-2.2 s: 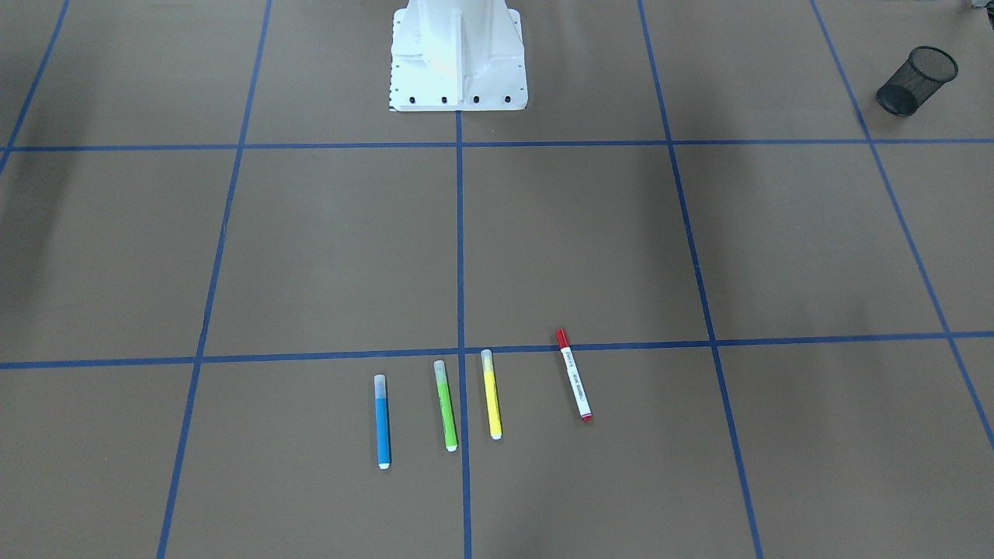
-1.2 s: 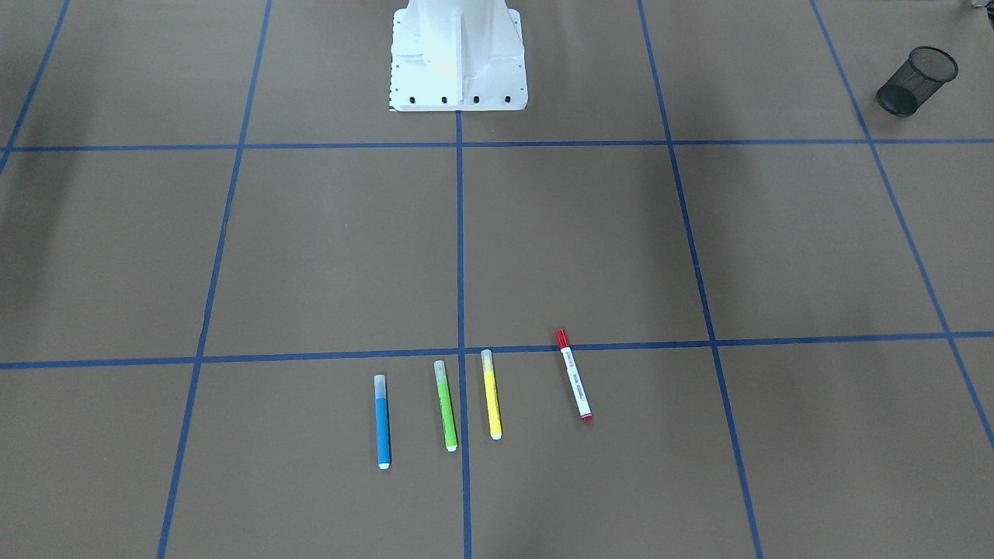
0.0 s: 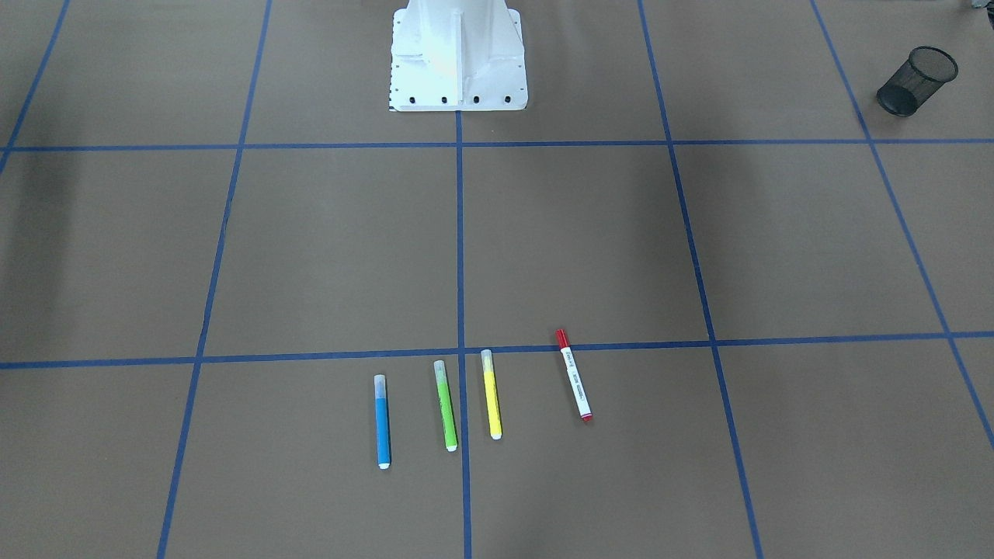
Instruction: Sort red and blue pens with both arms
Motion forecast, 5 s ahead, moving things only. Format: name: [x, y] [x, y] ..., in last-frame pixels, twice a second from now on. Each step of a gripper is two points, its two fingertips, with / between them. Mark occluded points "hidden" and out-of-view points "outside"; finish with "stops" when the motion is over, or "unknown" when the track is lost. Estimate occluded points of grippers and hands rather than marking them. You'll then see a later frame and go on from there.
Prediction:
red and white marker: [573, 374] [573, 374] [573, 374] [573, 374] [573, 374] [573, 374] [573, 374] [573, 374] [572, 376] [570, 377] [604, 383]
robot's left gripper: outside outside outside/[942, 307] [839, 354]/[762, 340] [680, 358]/[615, 358] [591, 348]/[535, 355] [583, 349]/[532, 359] [580, 355]/[540, 363] [571, 358]/[546, 363] [565, 360]/[555, 362] [574, 361]/[564, 363]
robot's right gripper: outside outside [43, 284]/outside [159, 305]/[89, 322] [196, 319]/[127, 338] [205, 322]/[136, 339] stops

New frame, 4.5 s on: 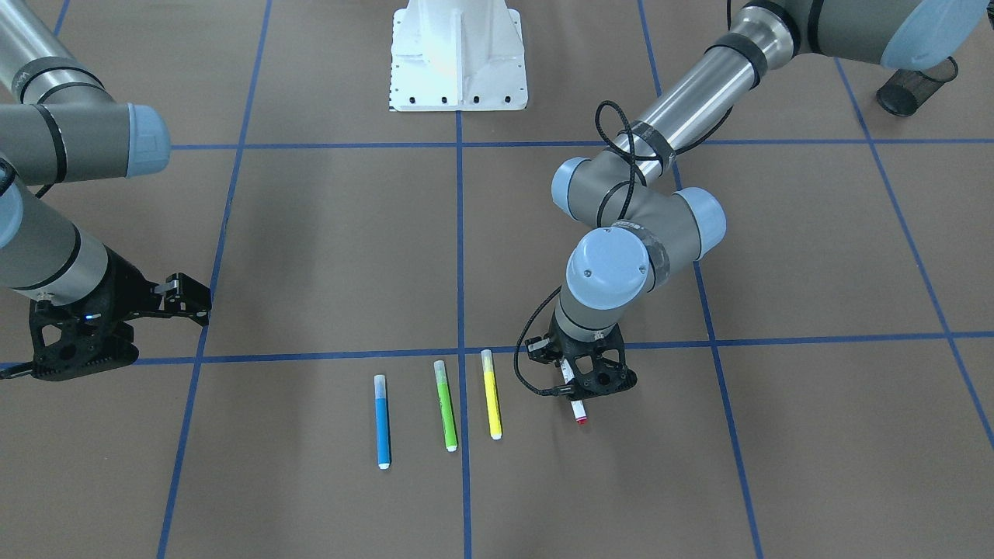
red and white marker: [570, 377] [605, 383] [641, 389] [710, 368] [759, 351] [772, 349] [778, 348] [778, 348] [778, 348] [778, 348] [829, 337]
blue pen: [382, 421] [382, 421] [382, 421] [382, 421] [382, 421] [382, 421] [382, 421] [382, 421] [381, 421] [380, 421] [345, 423]
robot's left gripper: [565, 360]/[555, 362] [575, 361]/[565, 363] [625, 371]/[614, 373] [718, 338]/[708, 341] [758, 328]/[747, 331] [766, 327]/[755, 329] stops
robot's right gripper: [204, 320]/[136, 336] [210, 324]/[142, 341] [262, 368]/[192, 385] [340, 392]/[272, 404] [387, 398]/[324, 404] [404, 386]/[347, 391] [403, 384]/[350, 389] [397, 387]/[350, 391] [393, 389]/[352, 392] [386, 390]/[360, 392] [383, 392]/[372, 393]

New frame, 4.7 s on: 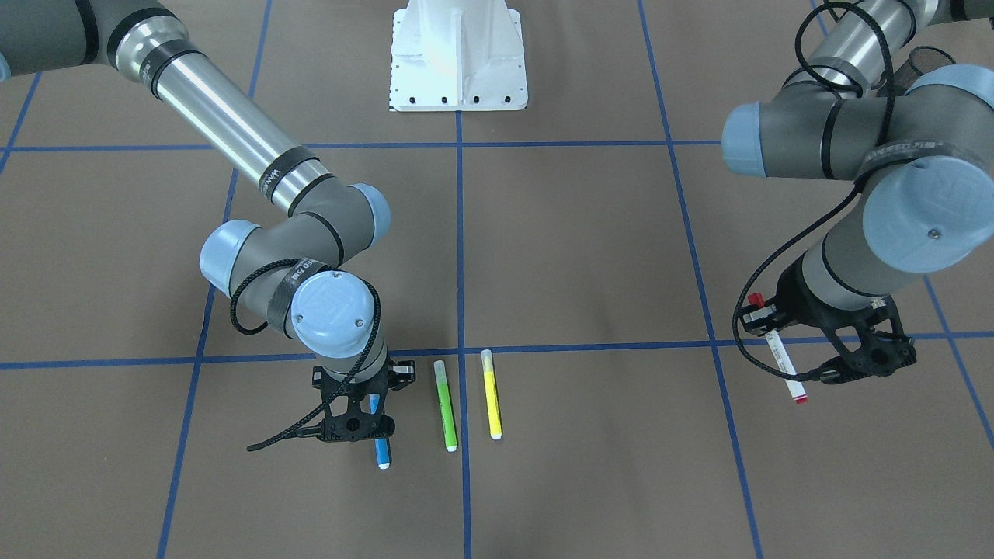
red and white marker: [778, 348] [852, 332] [927, 317] [982, 306] hidden hidden hidden [972, 37] [960, 40] [946, 44] [932, 48]
blue pen: [379, 421] [330, 424] [281, 428] [245, 430] hidden hidden hidden hidden hidden hidden hidden
robot's left gripper: [768, 327]/[757, 330] [772, 327]/[760, 330] [856, 311]/[845, 313] outside/[989, 270] outside outside outside [959, 30]/[957, 35] [933, 21]/[933, 26] [925, 26]/[926, 32] [922, 27]/[924, 40]
robot's right gripper: [384, 390]/[364, 392] [385, 395]/[374, 396] [353, 392]/[342, 393] [229, 389]/[216, 390] [78, 385]/[63, 387] outside outside outside outside outside outside

